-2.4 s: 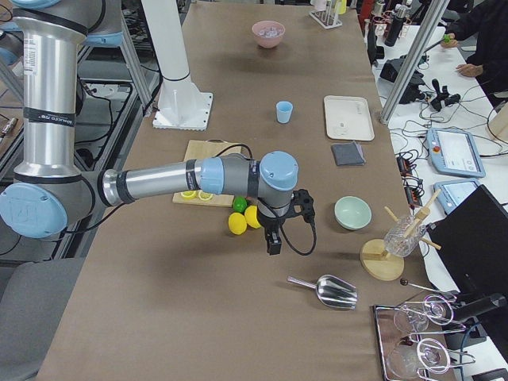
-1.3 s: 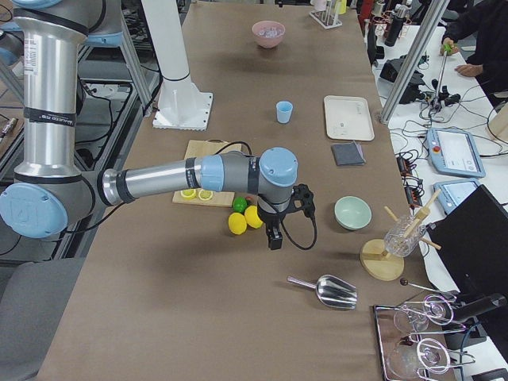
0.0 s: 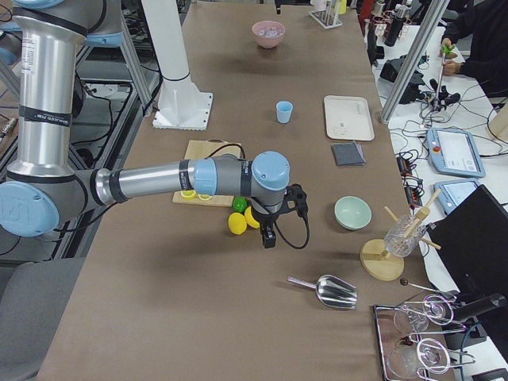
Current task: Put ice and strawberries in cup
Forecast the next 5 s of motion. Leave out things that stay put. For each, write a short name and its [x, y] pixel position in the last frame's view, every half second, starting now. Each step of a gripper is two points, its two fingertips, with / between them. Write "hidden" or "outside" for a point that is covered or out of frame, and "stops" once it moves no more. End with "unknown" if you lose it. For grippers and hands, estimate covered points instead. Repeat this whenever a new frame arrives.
robot's left gripper: [274, 10]/[275, 16] [271, 11]/[277, 15] [268, 10]/[276, 13] [267, 12]/[278, 13] [266, 15]/[278, 16] [262, 20]/[274, 20] [260, 24]/[272, 25] [259, 27]/[270, 29] [258, 28]/[269, 29] [260, 29]/[267, 30] [261, 30]/[265, 30]
robot's right gripper: [260, 216]/[266, 243] [258, 218]/[264, 245] [257, 219]/[262, 245] [254, 221]/[259, 248] [254, 221]/[259, 248] [252, 223]/[258, 250] [251, 226]/[256, 253] [250, 227]/[255, 255] stops

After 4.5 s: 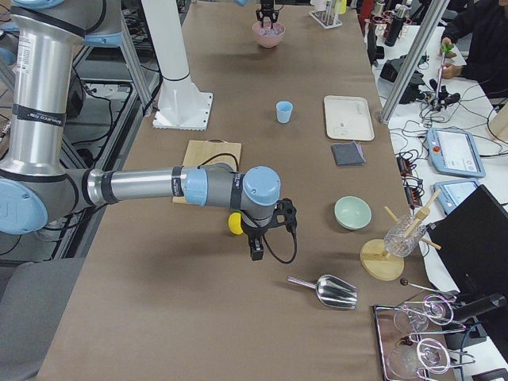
clear ice cube: [268, 30] [270, 27] [273, 23] [275, 21] [275, 44] [276, 67] [278, 84] [282, 97] hidden hidden hidden
robot's left gripper: [259, 29]/[268, 30] [261, 30]/[265, 30] [262, 24]/[266, 24] [270, 23]/[274, 24] [269, 42]/[272, 43] [274, 68]/[275, 70] [277, 89]/[277, 91] [280, 100]/[281, 102] [281, 97]/[281, 104] [289, 71]/[286, 80] [288, 39]/[283, 47]

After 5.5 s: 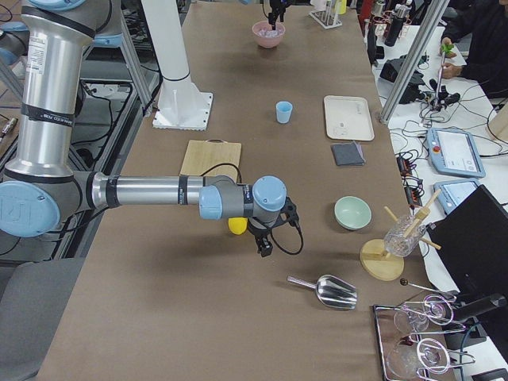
clear ice cube: [262, 33] [262, 33] [262, 33] [262, 33] [262, 33] [262, 33] [262, 33] [262, 33] [262, 33] [263, 32] [277, 28]
robot's left gripper: [278, 24]/[270, 32] [272, 24]/[265, 31] [270, 27]/[265, 32] [268, 28]/[264, 32] [265, 30]/[261, 34] [263, 30]/[260, 35] [261, 31]/[258, 35] [260, 31]/[258, 35] [260, 33]/[258, 35] [259, 33]/[258, 35] [271, 28]/[270, 30]
robot's right gripper: [251, 227]/[261, 251] [250, 232]/[259, 256] [250, 235]/[258, 260] [250, 236]/[259, 261] [254, 232]/[263, 257] [268, 218]/[276, 242] [268, 216]/[276, 241] stops

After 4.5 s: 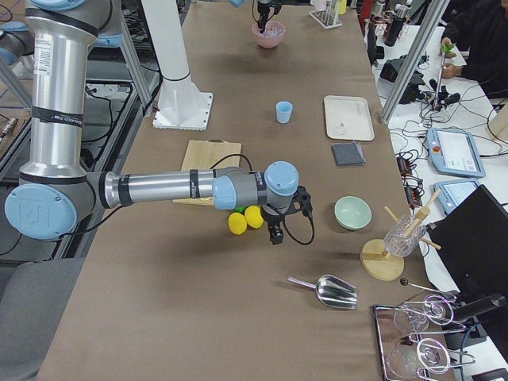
clear ice cube: [262, 33] [275, 28] [284, 37] [290, 53] [287, 86] [283, 97] [280, 106] hidden hidden hidden hidden
robot's left gripper: [259, 33]/[258, 35] [268, 29]/[267, 31] [291, 27]/[290, 29] [288, 54]/[288, 56] [285, 86]/[285, 88] [281, 101]/[280, 104] [279, 99]/[278, 105] [293, 71]/[291, 80] [297, 46]/[295, 55] [290, 27]/[285, 35] [277, 19]/[274, 26]
robot's right gripper: [266, 215]/[273, 239] [266, 214]/[273, 239] [267, 212]/[275, 236] [280, 195]/[287, 218] [283, 189]/[290, 212] [284, 189]/[291, 212] [283, 190]/[290, 213] [283, 189]/[289, 212] [282, 174]/[289, 196] [279, 169]/[287, 190] [276, 172]/[284, 194]

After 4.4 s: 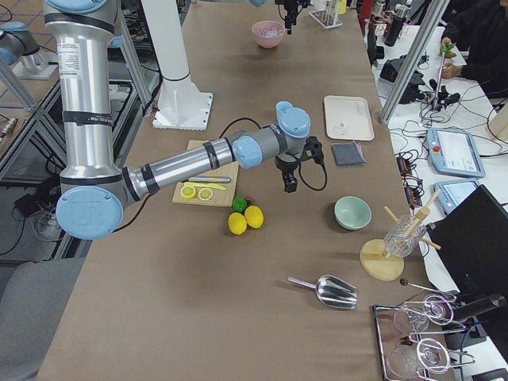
robot's left gripper: [291, 28]/[286, 36] [278, 20]/[274, 28] [269, 14]/[273, 19] [270, 18]/[278, 20] [269, 25]/[278, 26] [266, 28]/[276, 30] [264, 31]/[272, 33] [262, 32]/[269, 34] stops
robot's right gripper: [280, 168]/[287, 190] [276, 172]/[284, 193] [272, 175]/[280, 197] [268, 176]/[277, 198] [264, 177]/[273, 198] [262, 178]/[271, 200] [260, 178]/[269, 200] [259, 178]/[267, 201] [259, 178]/[267, 200] [257, 178]/[265, 201] [255, 179]/[262, 202]

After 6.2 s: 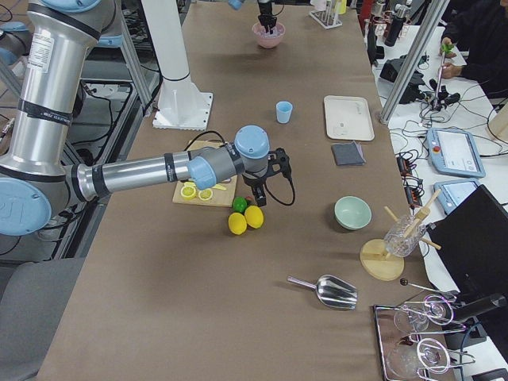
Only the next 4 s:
clear ice cube: [270, 33] [269, 30] [268, 27] [269, 28] [278, 37] [287, 47] [288, 62] [284, 80] [281, 98]
robot's left gripper: [264, 34]/[268, 35] [263, 34]/[266, 35] [261, 29]/[264, 30] [263, 26]/[265, 27] [273, 27]/[275, 28] [285, 42]/[287, 43] [284, 66]/[286, 68] [277, 91]/[279, 93] [275, 101]/[277, 103]
robot's right gripper: [252, 179]/[260, 202] [251, 179]/[258, 203] [250, 180]/[257, 203] [249, 181]/[256, 205] [249, 183]/[255, 207] [249, 183]/[256, 206] [249, 184]/[255, 208] stops

